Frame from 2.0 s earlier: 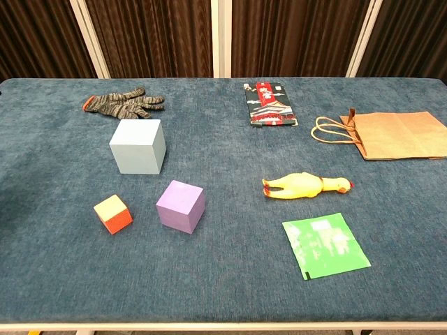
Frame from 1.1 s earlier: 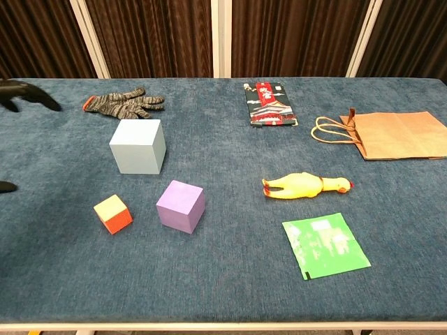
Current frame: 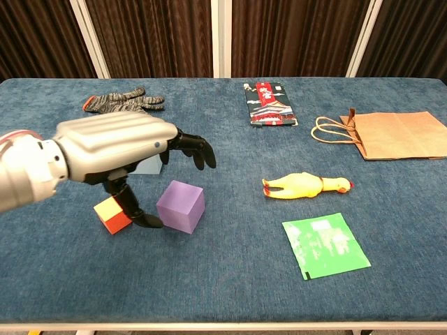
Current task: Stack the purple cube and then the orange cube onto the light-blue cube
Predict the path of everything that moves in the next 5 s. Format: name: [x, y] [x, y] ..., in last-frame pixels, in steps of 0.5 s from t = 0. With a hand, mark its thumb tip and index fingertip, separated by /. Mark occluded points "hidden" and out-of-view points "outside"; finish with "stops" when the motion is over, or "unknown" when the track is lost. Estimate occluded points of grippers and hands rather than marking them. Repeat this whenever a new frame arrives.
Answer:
purple cube: [181, 206] [181, 206] [181, 206] [179, 207] [148, 166] [120, 116] [123, 107] [126, 113] [129, 117] [131, 120] [132, 119]
five-fingered robot hand: [163, 225]/[214, 167] [172, 228]/[217, 177] [172, 224]/[212, 183] [175, 219]/[209, 184] [141, 175]/[178, 137] [118, 123]/[145, 90] [123, 110]/[146, 81] [127, 117]/[147, 87] [129, 122]/[150, 92] [132, 124]/[154, 91] [128, 122]/[162, 66]

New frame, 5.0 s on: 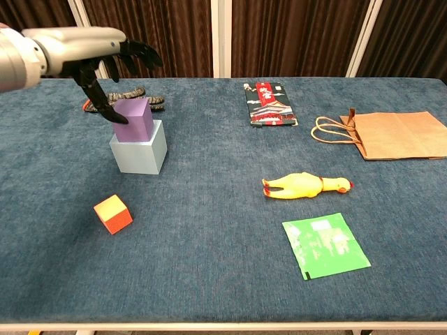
orange cube: [113, 214] [113, 214] [113, 214] [113, 214] [113, 214] [113, 214] [113, 214] [111, 214] [76, 185] [22, 113] [64, 75]
five-fingered robot hand: [128, 122]/[162, 66] [57, 106]/[79, 59] [29, 196]/[59, 151] [73, 217]/[107, 183] [100, 226]/[135, 200] [108, 226]/[142, 203] [111, 228]/[142, 206] [109, 229]/[138, 208] [74, 198]/[102, 174] [27, 124]/[50, 96] [72, 84]/[94, 57]

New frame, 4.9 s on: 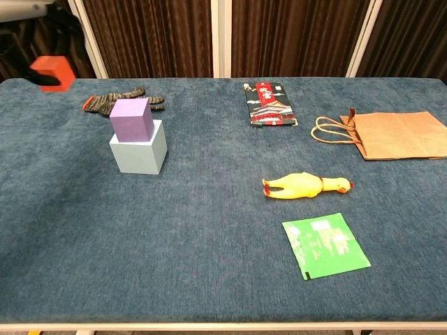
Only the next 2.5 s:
orange cube: [53, 73] [110, 82] [123, 89] [124, 95] stops
five-fingered robot hand: [61, 83]/[83, 54] [119, 89]/[138, 67] [133, 96]/[149, 73] [134, 103]/[150, 80] [129, 110]/[157, 69] outside

